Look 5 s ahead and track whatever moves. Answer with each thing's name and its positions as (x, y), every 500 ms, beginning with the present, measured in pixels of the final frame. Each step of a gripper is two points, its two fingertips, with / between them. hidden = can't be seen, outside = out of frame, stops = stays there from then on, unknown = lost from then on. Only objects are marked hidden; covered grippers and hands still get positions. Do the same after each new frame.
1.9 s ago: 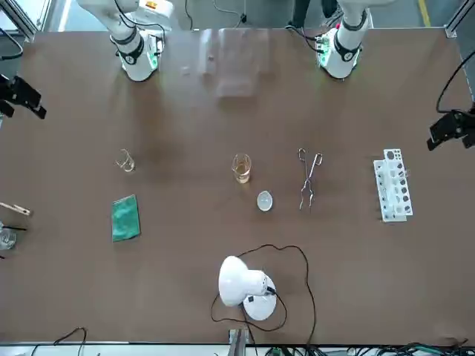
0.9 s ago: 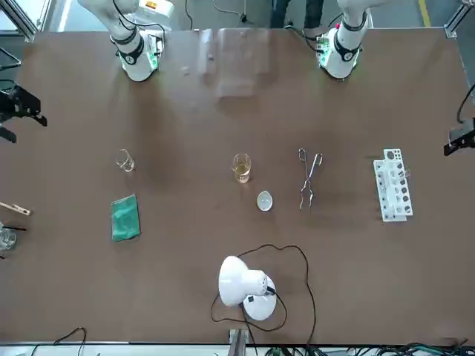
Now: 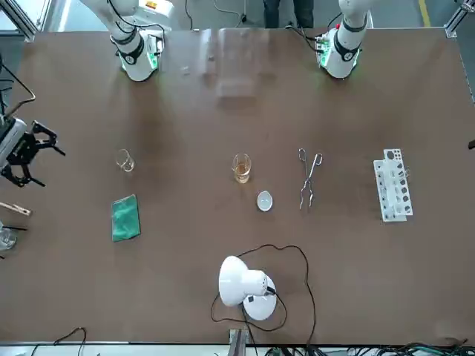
left gripper: (65, 155)/(45, 185) (83, 155)/(71, 184) (98, 152)/(93, 180) (100, 142)/(98, 169) (107, 143)/(106, 170) (114, 147)/(113, 173) (119, 149)/(118, 174) (123, 149)/(124, 174) (128, 149)/(129, 174) (130, 149)/(131, 174) (132, 149)/(133, 174)
right gripper: (469, 147)/(474, 178) (459, 152)/(467, 185) (447, 155)/(456, 190) (430, 152)/(435, 185) (417, 160)/(422, 191) (402, 165)/(407, 195) (398, 167)/(402, 192) (396, 169)/(399, 189) (394, 171)/(396, 186) stops

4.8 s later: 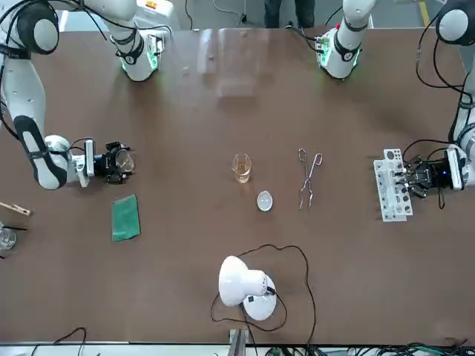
small clear glass beaker: (125, 160) (125, 160) (125, 160) (125, 160) (125, 160) (125, 161) (123, 162) (124, 162) (127, 164) (132, 165) (144, 165)
left gripper: (131, 149)/(132, 174) (133, 150)/(135, 174) (134, 151)/(135, 174) (134, 152)/(137, 175) (134, 153)/(137, 175) (134, 155)/(137, 174) (135, 157)/(136, 172) (134, 159)/(135, 170) (137, 161)/(137, 172) (141, 162)/(142, 173) (154, 161)/(155, 173)
right gripper: (395, 174)/(396, 183) (394, 175)/(396, 184) (398, 175)/(399, 184) (399, 175)/(399, 183) (399, 174)/(402, 182) (399, 173)/(401, 181) (399, 170)/(401, 178) (400, 168)/(401, 176) (402, 167)/(404, 175) (404, 166)/(405, 174) (399, 167)/(400, 176)

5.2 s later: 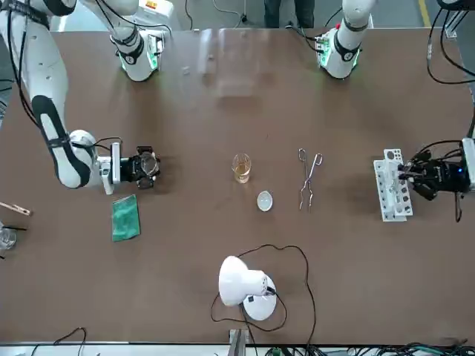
small clear glass beaker: (149, 165) (165, 158) (178, 155) (191, 154) (200, 152) stops
glass test tube: (399, 174) (368, 186) (341, 187) (309, 186) (281, 182) (271, 176) (266, 172) (264, 168) (265, 165) stops
left gripper: (160, 160)/(160, 173) (174, 154)/(174, 166) (188, 152)/(188, 164) (200, 150)/(201, 163) (209, 148)/(210, 161) (210, 150)/(210, 161) stops
right gripper: (398, 168)/(399, 177) (367, 179)/(365, 187) (337, 182)/(335, 191) (304, 181)/(303, 190) (273, 177)/(274, 185) (263, 170)/(263, 178) (259, 166)/(260, 174) (257, 164)/(260, 173) (257, 162)/(260, 171) stops

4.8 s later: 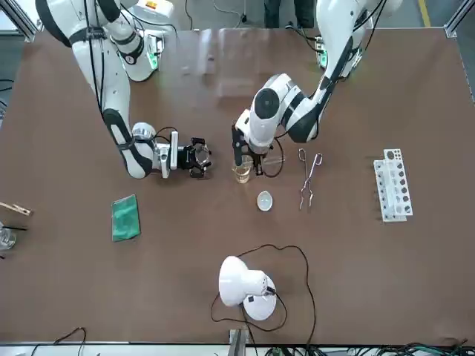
glass test tube: (263, 163) (266, 163) (267, 161) (266, 159) (266, 158) (266, 158) (266, 156) (266, 154) (267, 156) (286, 178) (321, 202)
right gripper: (257, 159)/(259, 170) (258, 160)/(260, 171) (258, 159)/(260, 168) (256, 156)/(258, 167) (256, 156)/(257, 166) (255, 156)/(257, 165) (255, 155)/(256, 164) (254, 153)/(255, 162) (256, 156)/(258, 165) (278, 178)/(281, 188) (312, 199)/(314, 208)

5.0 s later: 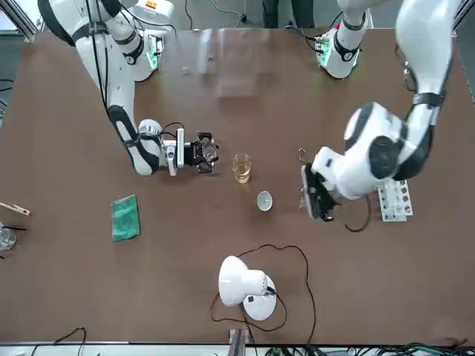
small clear glass beaker: (209, 151) (219, 145) (230, 138) (237, 133) (242, 135) (246, 138) (248, 138) (249, 138) (249, 140) stops
glass test tube: (321, 202) (368, 202) (400, 189) (407, 173) (405, 173) (413, 175) (412, 175) (408, 172) (407, 173) stops
left gripper: (218, 147)/(218, 159) (229, 140)/(228, 153) (239, 133)/(238, 146) (247, 128)/(246, 140) (252, 128)/(251, 141) (257, 131)/(255, 142) (259, 130)/(257, 141) (260, 130)/(258, 141) (260, 131)/(258, 142) stops
right gripper: (312, 199)/(314, 208) (360, 199)/(361, 209) (394, 184)/(393, 194) (406, 165)/(405, 174) (405, 164)/(405, 173) (414, 168)/(415, 176) (413, 168)/(414, 177) (408, 166)/(409, 175) stops

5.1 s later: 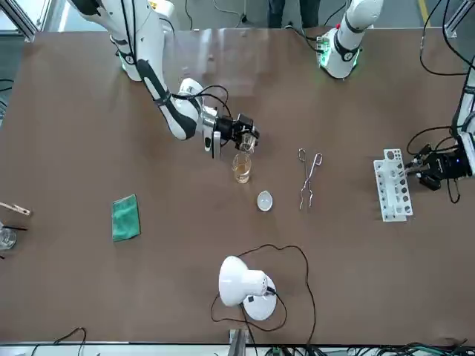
right gripper: (405, 165)/(407, 174) (401, 169)/(403, 177) (400, 171)/(402, 179) (399, 172)/(401, 181) (398, 173)/(401, 181) (397, 173)/(399, 181) stops

